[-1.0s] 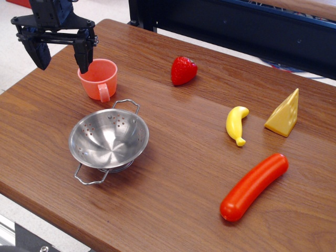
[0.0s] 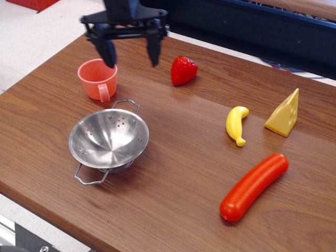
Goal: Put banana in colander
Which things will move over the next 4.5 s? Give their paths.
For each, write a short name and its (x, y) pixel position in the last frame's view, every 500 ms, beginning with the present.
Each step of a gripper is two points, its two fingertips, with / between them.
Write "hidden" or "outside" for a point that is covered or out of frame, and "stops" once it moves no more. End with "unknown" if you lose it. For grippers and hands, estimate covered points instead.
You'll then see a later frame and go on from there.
yellow toy banana: (236, 124) (236, 124) (236, 124) (230, 122) (229, 121) (223, 126) (185, 88) (141, 114) (97, 141) (109, 141)
black robot gripper: (111, 67)/(155, 66) (180, 95)/(226, 96) (193, 113)/(236, 115) (197, 119)/(238, 119) (207, 123)/(247, 123) (205, 128)/(231, 126) (167, 91)/(191, 89) (122, 107)/(150, 107) (78, 122)/(109, 126) (79, 108)/(121, 110)

